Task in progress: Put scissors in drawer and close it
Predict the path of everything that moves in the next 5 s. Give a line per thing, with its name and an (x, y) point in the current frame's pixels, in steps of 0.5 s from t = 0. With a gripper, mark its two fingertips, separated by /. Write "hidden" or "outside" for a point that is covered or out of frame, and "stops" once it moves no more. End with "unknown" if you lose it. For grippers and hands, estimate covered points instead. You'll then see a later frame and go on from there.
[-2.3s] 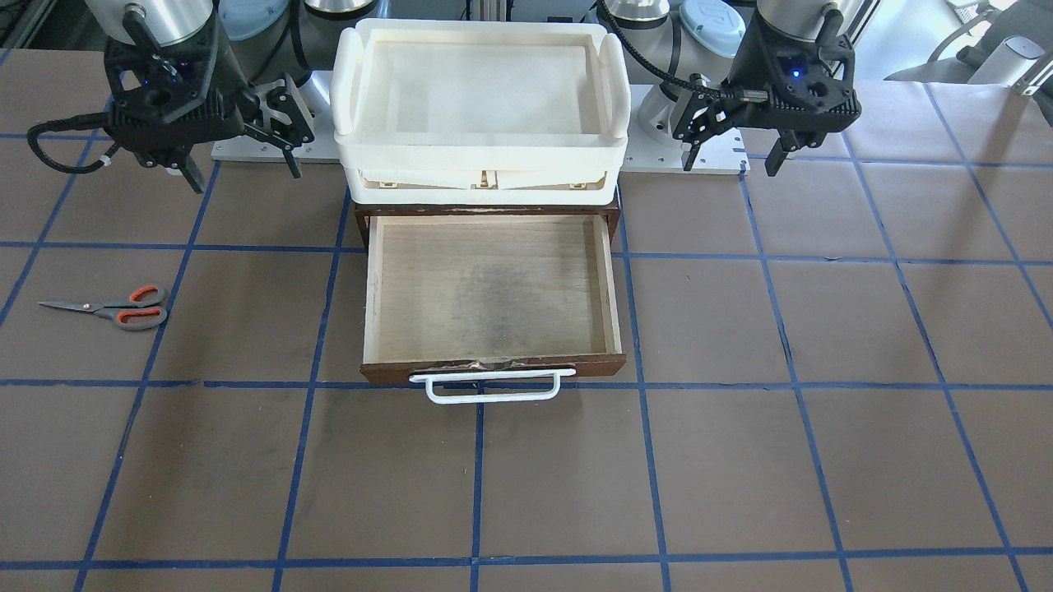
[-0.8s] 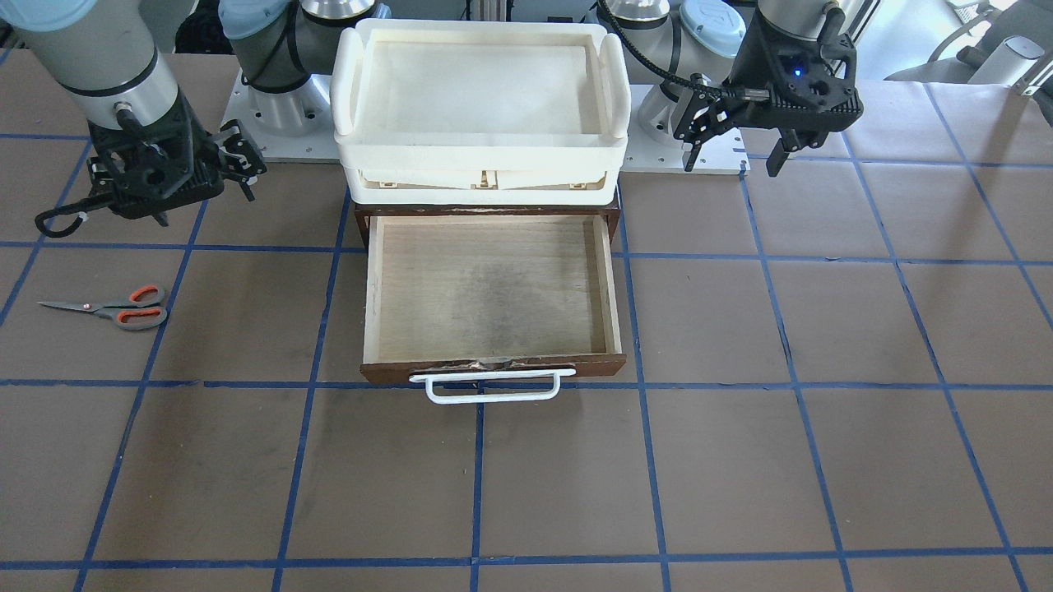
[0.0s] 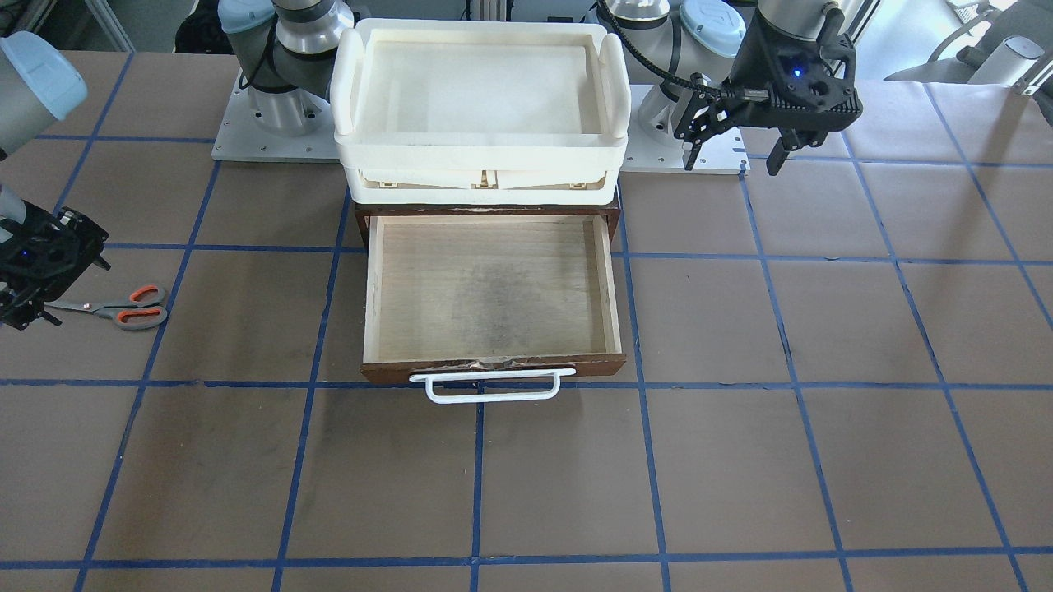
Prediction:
orange and grey scissors: (112, 307) (112, 307) (112, 307) (112, 307) (112, 307) (99, 305) (79, 302) (142, 282) (254, 270) (400, 279) (458, 287)
robot's right gripper: (104, 270)/(57, 320) (105, 278)/(75, 325) (117, 282)/(98, 326) (116, 291)/(102, 328) (108, 304)/(102, 320) (83, 308)/(76, 325) (71, 297)/(63, 316) (144, 269)/(138, 290) (286, 255)/(282, 276) (402, 272)/(402, 293) (479, 287)/(480, 308)

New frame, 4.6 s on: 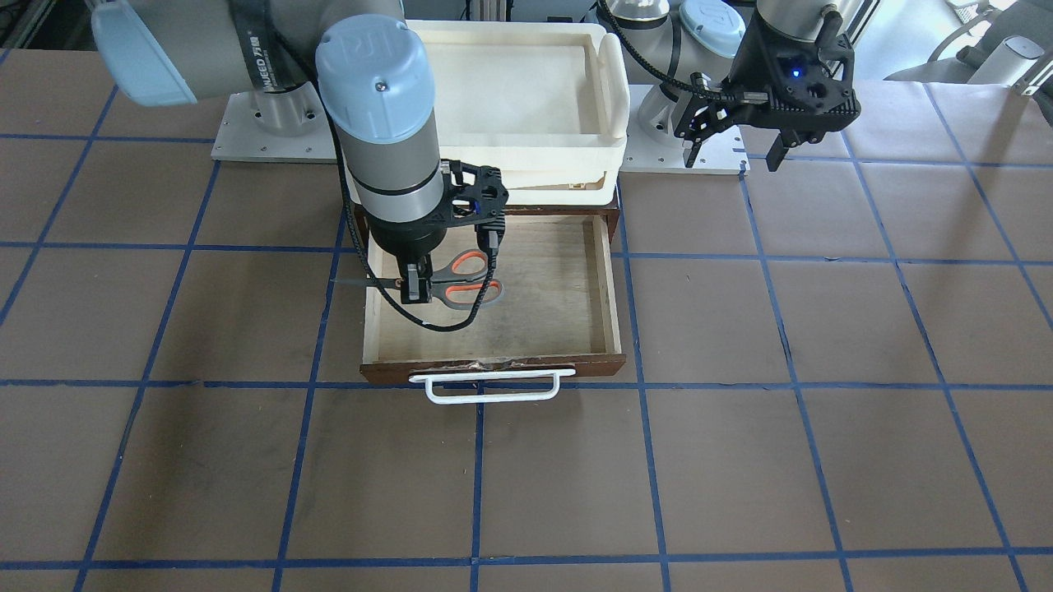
orange and grey scissors: (433, 281) (466, 289) (499, 297) (512, 306) (510, 314) (509, 323) stops
robot's left gripper: (770, 161)/(691, 161) (771, 160)/(692, 159) (771, 161)/(692, 160) (771, 161)/(692, 160) (771, 160)/(692, 159) (770, 162)/(691, 161) (774, 169)/(695, 168) (777, 182)/(699, 183) (779, 237)/(701, 240) (749, 310)/(671, 314) (684, 367)/(608, 370)
robot's right gripper: (424, 276)/(424, 297) (488, 289)/(489, 309) (507, 296)/(508, 315) (505, 298)/(506, 318) (502, 275)/(503, 333) (449, 260)/(435, 320) (344, 228)/(292, 284) (300, 195)/(209, 225) (298, 174)/(204, 178) (312, 172)/(221, 173) (327, 173)/(240, 178)

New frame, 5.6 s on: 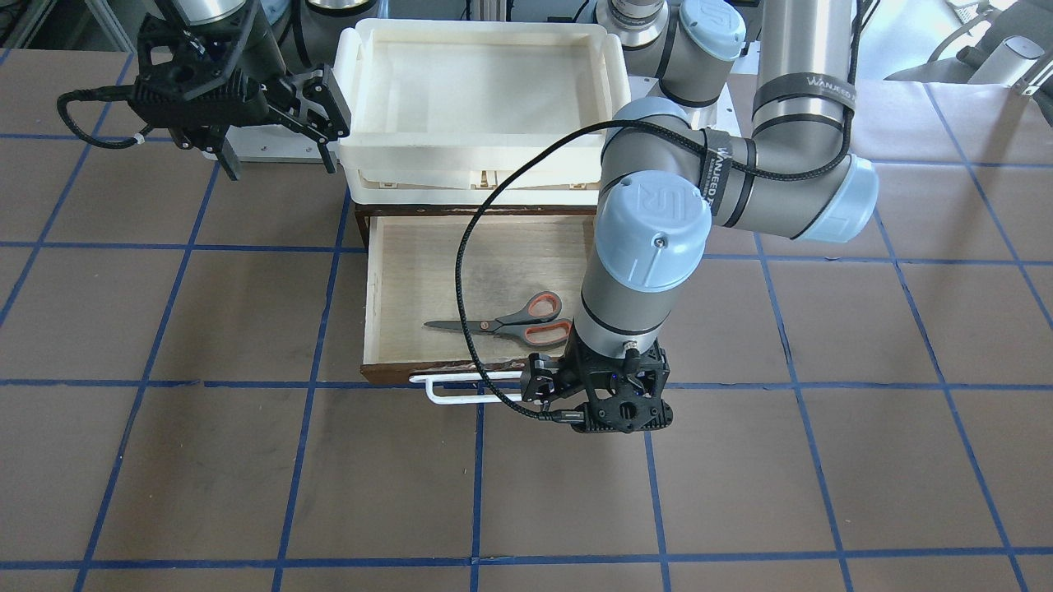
orange and grey scissors: (508, 324) (508, 324) (508, 324) (508, 322) (507, 318) (507, 315) (505, 312) (503, 310) stops
wooden drawer with white handle: (492, 299) (492, 299) (492, 299) (492, 297) (492, 294) (492, 290) (491, 287) (490, 284) stops
robot's left gripper: (624, 399)/(553, 405) (593, 409)/(525, 419) (579, 407)/(515, 423) (580, 400)/(518, 417) (577, 392)/(515, 411) (579, 378)/(517, 397) (579, 375)/(516, 394) (578, 370)/(515, 390) (577, 362)/(513, 382) (578, 349)/(514, 370) (578, 343)/(515, 364)

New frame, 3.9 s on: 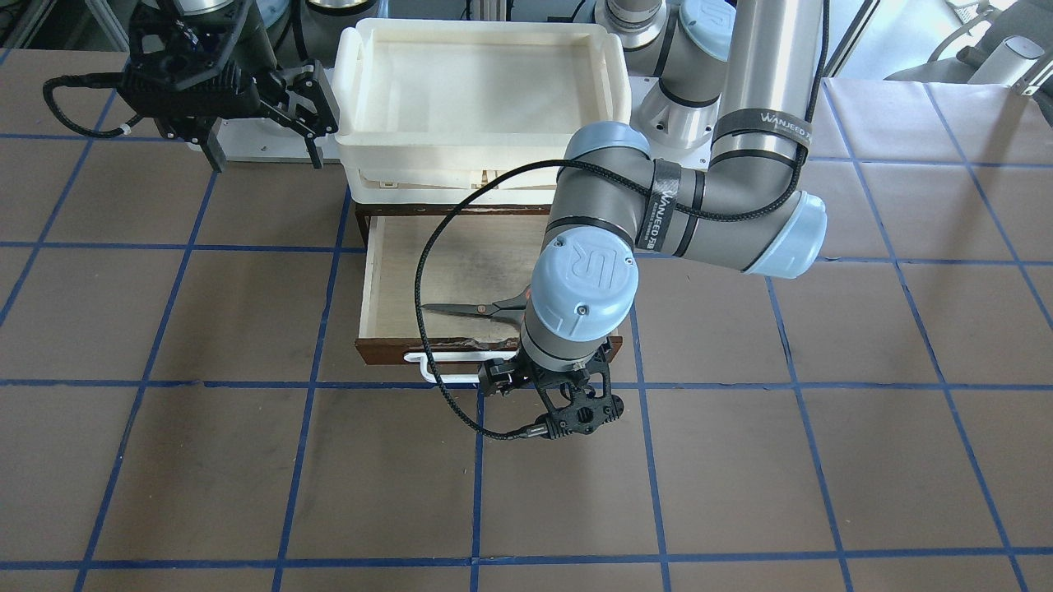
orange and grey scissors: (502, 307) (504, 305) (506, 303) (507, 301) (507, 301) (506, 294) (506, 284) (505, 273) (506, 262) (506, 251) hidden
wooden drawer with white handle: (489, 281) (490, 279) (491, 276) (492, 275) (492, 275) (492, 268) (491, 259) (490, 250) (490, 240) (490, 229) (490, 220)
robot's left gripper: (577, 363)/(514, 384) (577, 351)/(514, 371) (578, 343)/(515, 364) (579, 359)/(516, 381) (573, 364)/(511, 385) (570, 348)/(508, 368) (566, 333)/(503, 353) (566, 320)/(503, 340) (568, 308)/(506, 328) (569, 293)/(508, 314) (569, 274)/(508, 294)

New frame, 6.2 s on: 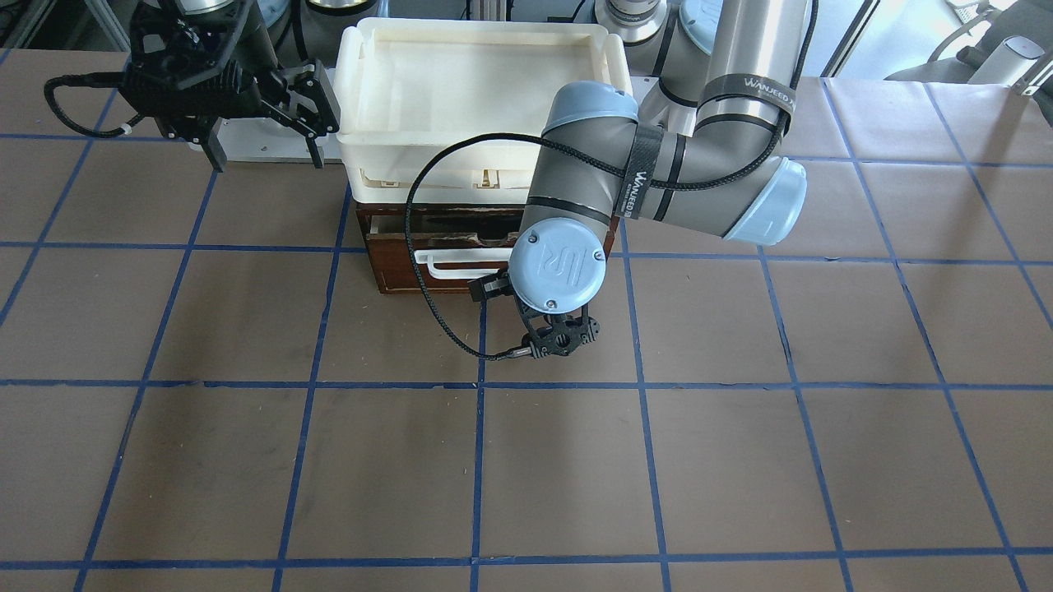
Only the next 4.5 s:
robot's left gripper: (568, 256)/(509, 276) (568, 249)/(509, 269) (569, 246)/(510, 267) (570, 242)/(511, 262) (571, 237)/(513, 257) (587, 261)/(526, 283) (668, 301)/(595, 312) (752, 285)/(666, 283) (838, 241)/(745, 239) (832, 219)/(742, 216)

